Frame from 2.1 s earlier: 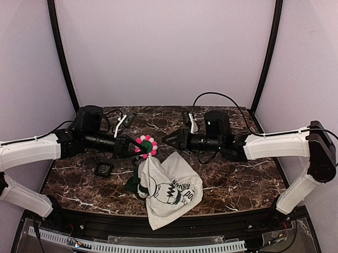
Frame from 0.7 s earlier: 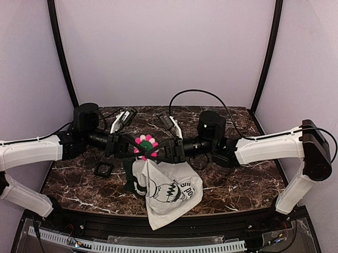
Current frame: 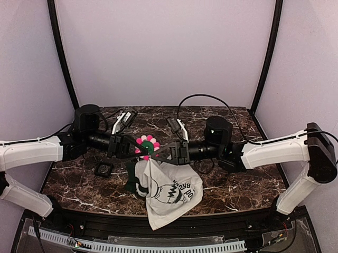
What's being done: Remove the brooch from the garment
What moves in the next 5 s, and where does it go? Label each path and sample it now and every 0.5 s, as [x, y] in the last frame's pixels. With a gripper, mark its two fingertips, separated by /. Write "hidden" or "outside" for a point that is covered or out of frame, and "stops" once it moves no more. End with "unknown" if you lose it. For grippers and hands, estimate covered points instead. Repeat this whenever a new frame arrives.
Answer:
pink flower brooch: [147, 147] [146, 148] [145, 148] [144, 148] [144, 149] [144, 149] [143, 146] [142, 144] [140, 144] [141, 140] [144, 134]
left gripper: [148, 152]/[148, 151] [147, 153]/[147, 152] [146, 154]/[146, 152] [145, 154]/[145, 152] [145, 153]/[145, 150] [147, 150]/[147, 148] [145, 146]/[145, 144] [144, 144]/[144, 143] [143, 144]/[143, 142] [141, 141]/[141, 139] [139, 135]/[139, 134]
right gripper: [151, 157]/[151, 154] [150, 154]/[151, 151] [149, 152]/[150, 148] [147, 151]/[151, 146] [147, 152]/[152, 148] [147, 152]/[151, 149] [147, 151]/[149, 148] [144, 153]/[145, 150] [140, 154]/[142, 151] [141, 147]/[142, 145] [144, 140]/[145, 138]

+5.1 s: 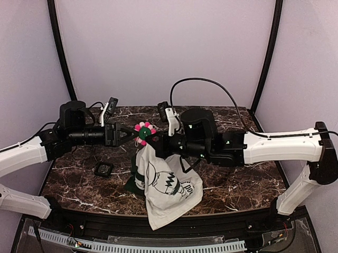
pink flower brooch: [145, 133] [150, 129] [152, 128] [148, 129] [146, 129] [146, 128] [147, 130] [146, 133] [146, 134] [146, 134] [147, 137]
left gripper: [139, 134]/[139, 133] [141, 132]/[140, 131] [142, 131]/[141, 130] [143, 132]/[142, 130] [146, 131]/[145, 130] [146, 131]/[146, 129] [147, 133]/[147, 131] [146, 135]/[146, 134] [145, 136]/[145, 135] [145, 137]/[145, 135] [147, 139]/[147, 138]
right gripper: [145, 139]/[146, 137] [151, 136]/[152, 134] [152, 135]/[153, 133] [148, 136]/[149, 134] [146, 136]/[147, 134] [147, 135]/[148, 133] [151, 135]/[152, 132] [147, 144]/[148, 141] [144, 145]/[145, 143] stops

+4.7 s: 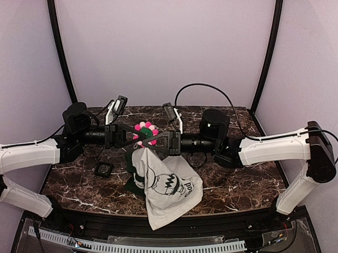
pink flower brooch: [146, 134] [147, 138] [144, 137] [141, 137] [141, 136] [141, 134] [142, 130] [143, 134] [143, 138] [143, 140] [141, 142]
left gripper: [145, 137]/[145, 135] [147, 140]/[147, 138] [144, 139]/[144, 138] [141, 139]/[141, 137] [141, 138]/[141, 137] [141, 136]/[141, 135] [141, 132]/[141, 130] [141, 136]/[141, 135] [141, 140]/[141, 138] [141, 142]/[141, 141] [140, 144]/[140, 142]
right gripper: [142, 144]/[143, 142] [147, 144]/[148, 142] [157, 139]/[158, 136] [165, 134]/[166, 131] [162, 133]/[163, 130] [161, 136]/[162, 133] [159, 145]/[162, 141] [150, 153]/[160, 144] [145, 155]/[156, 144] [142, 155]/[152, 144] [140, 154]/[149, 144]

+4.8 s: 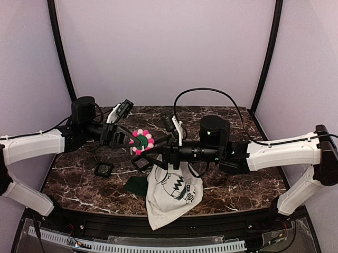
right gripper: [140, 154]/[150, 144] [139, 153]/[147, 144] [137, 151]/[145, 144] [137, 149]/[142, 144] [137, 147]/[141, 143] [138, 144]/[141, 142] [140, 142]/[142, 140] [141, 140]/[142, 138] [141, 139]/[142, 137] stops

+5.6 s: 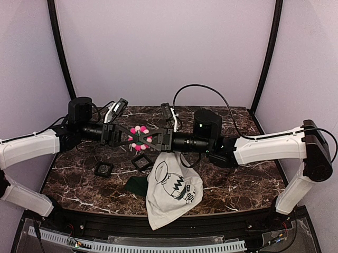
pink flower brooch: [139, 138] [139, 141] [138, 145] [138, 147] [139, 149] [140, 151] [140, 153] [139, 156] [139, 158] [142, 156] [145, 155]
left gripper: [139, 140]/[139, 139] [138, 144]/[138, 142] [137, 147]/[137, 145] [137, 149]/[137, 147] [138, 151]/[138, 150] [139, 153]/[139, 151] [138, 155]/[139, 153] [138, 157]/[138, 156] [138, 160]/[138, 158] [141, 158]/[141, 157] [144, 157]/[144, 156]
right gripper: [138, 139]/[139, 138] [138, 142]/[139, 141] [138, 146]/[139, 144] [138, 148]/[139, 146] [140, 150]/[140, 148] [140, 151]/[141, 150] [140, 153]/[141, 151] [139, 154]/[140, 152] [139, 156]/[140, 154] [139, 158]/[143, 153] [140, 160]/[146, 152]

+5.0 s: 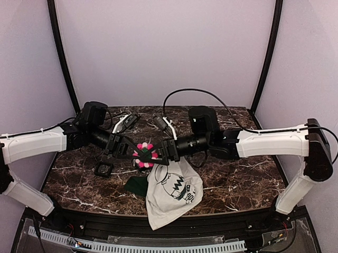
left gripper: [144, 157]/[144, 155] [144, 157]/[144, 155] [144, 157]/[144, 155] [144, 155]/[144, 153] [144, 153]/[145, 149] [145, 150]/[145, 145] [145, 149]/[145, 145] stops
right gripper: [140, 160]/[146, 152] [143, 154]/[145, 151] [143, 156]/[145, 153] [145, 155]/[146, 152] [146, 153]/[147, 151] stops

